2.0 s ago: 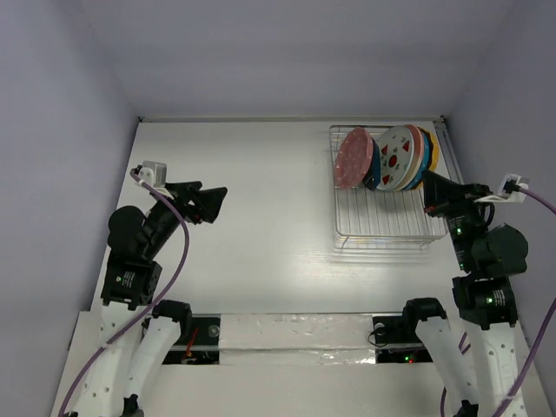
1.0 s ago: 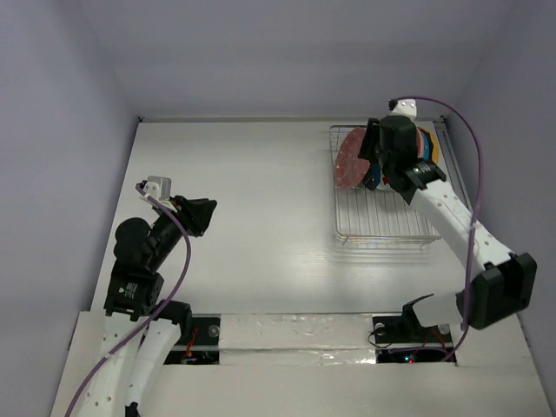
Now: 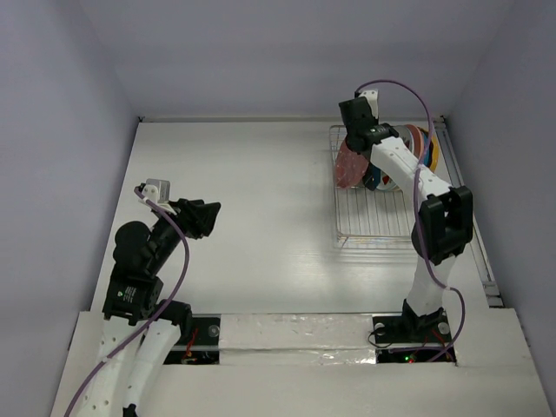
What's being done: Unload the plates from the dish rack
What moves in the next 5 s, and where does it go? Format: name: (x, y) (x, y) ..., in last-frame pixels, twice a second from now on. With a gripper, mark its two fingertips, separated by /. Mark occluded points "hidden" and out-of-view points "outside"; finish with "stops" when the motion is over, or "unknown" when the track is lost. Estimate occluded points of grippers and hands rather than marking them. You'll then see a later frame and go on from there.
pink polka-dot plate: (353, 158) (353, 157) (365, 134) (325, 141) (260, 162) (207, 179) (208, 184) stops
right gripper: (354, 149)/(365, 151) (352, 149)/(360, 151) (370, 140)/(376, 142) (342, 142)/(346, 145) (279, 158)/(282, 161) (228, 171)/(230, 174) (231, 171)/(242, 178) (289, 146)/(295, 157) (355, 153)/(373, 156) (358, 156)/(373, 156) (360, 154)/(371, 154)

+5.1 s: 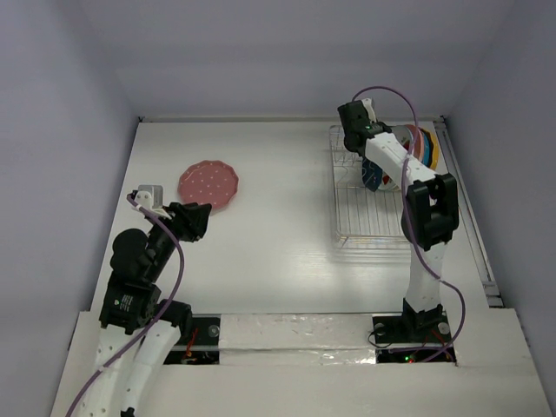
dark blue leaf-shaped plate: (372, 162) (377, 154) (350, 151) (297, 194) (253, 250) stops
right gripper: (361, 154)/(370, 153) (365, 147)/(372, 147) (353, 145)/(358, 148) (310, 184)/(314, 188) (265, 235)/(270, 238) (266, 236)/(273, 240) (305, 193)/(311, 205) (370, 163)/(381, 170) (387, 159)/(399, 164) stops

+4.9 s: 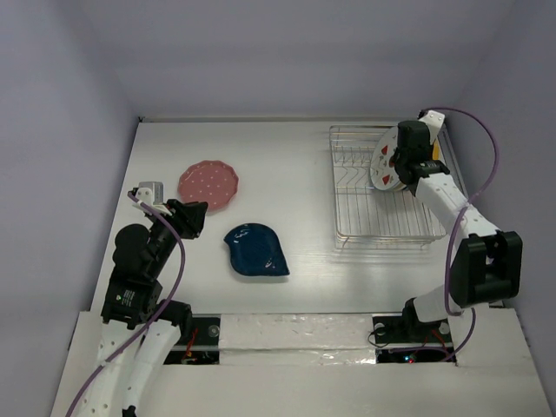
white watermelon-pattern plate: (393, 158) (393, 158) (390, 159) (396, 135) (309, 149) (269, 175) (275, 169) (281, 180) (281, 176) (288, 177) (287, 180)
right gripper: (391, 161)/(400, 164) (391, 161)/(398, 164) (387, 163)/(393, 166) (396, 152)/(401, 155) (329, 149)/(332, 157) (287, 169)/(290, 175) (292, 169)/(295, 175) (298, 182)/(302, 186) (304, 180)/(306, 184) (395, 159)/(404, 167) (403, 160)/(412, 165)

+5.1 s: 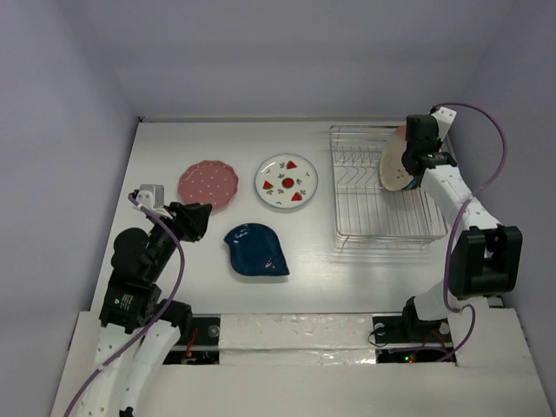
cream and pink sprig plate: (402, 157) (402, 158) (399, 159) (386, 155) (382, 159) (377, 163) (372, 159) (354, 156) (317, 157) (292, 166) (289, 173)
right gripper: (404, 160)/(414, 165) (399, 158)/(406, 162) (392, 157)/(398, 161) (398, 156)/(401, 160) (395, 160)/(399, 164) (392, 163)/(396, 167) (392, 160)/(396, 165) (383, 147)/(385, 154) (344, 140)/(347, 147) (316, 149)/(319, 153) (317, 162)/(320, 167)

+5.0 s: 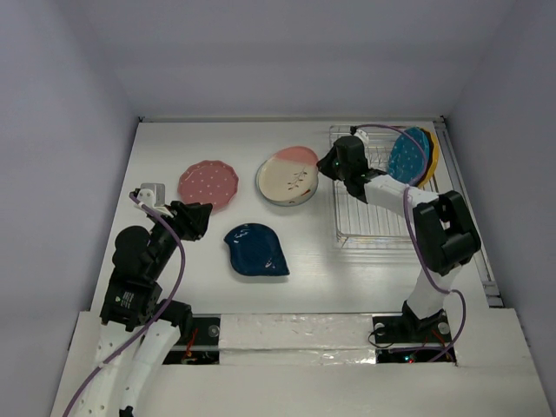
teal polka-dot plate: (409, 159) (409, 159) (409, 159) (409, 159) (409, 159) (409, 158) (411, 149) (394, 152) (389, 179) (387, 207) (387, 208)
right gripper: (317, 163)/(320, 168) (313, 167)/(318, 172) (340, 166)/(349, 170) (397, 155)/(410, 159) (396, 150)/(410, 153) (396, 150)/(404, 153) (399, 144)/(406, 147) (405, 145)/(410, 149) (395, 156)/(403, 162) (385, 166)/(397, 176) (366, 197)/(383, 202)

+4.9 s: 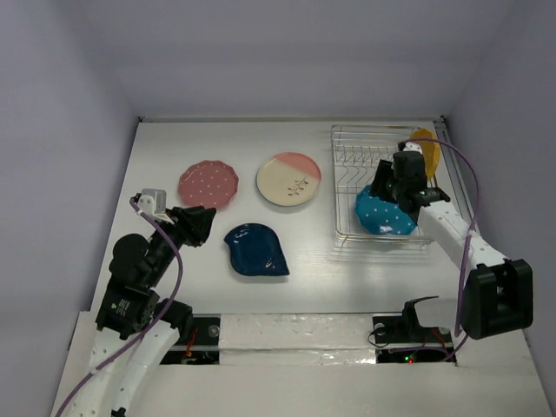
teal polka-dot plate: (387, 208) (387, 208) (387, 208) (387, 208) (390, 204) (378, 184) (320, 161) (225, 161) (217, 170) (210, 179) (206, 188)
left gripper: (202, 207)/(215, 209) (198, 208)/(212, 211) (199, 209)/(212, 213) (198, 210)/(212, 214) (198, 210)/(211, 213) (196, 209)/(210, 213) (187, 207)/(202, 209) (168, 202)/(182, 202) (167, 202)/(182, 202) (170, 204)/(185, 203) (170, 205)/(187, 205)
right gripper: (370, 194)/(387, 200) (354, 208)/(372, 210) (352, 204)/(364, 205) (354, 201)/(361, 201) (361, 195)/(368, 196) (358, 178)/(364, 181) (301, 161)/(307, 165) (208, 165)/(215, 170) (198, 175)/(206, 181) (191, 185)/(200, 192) (189, 196)/(199, 202)

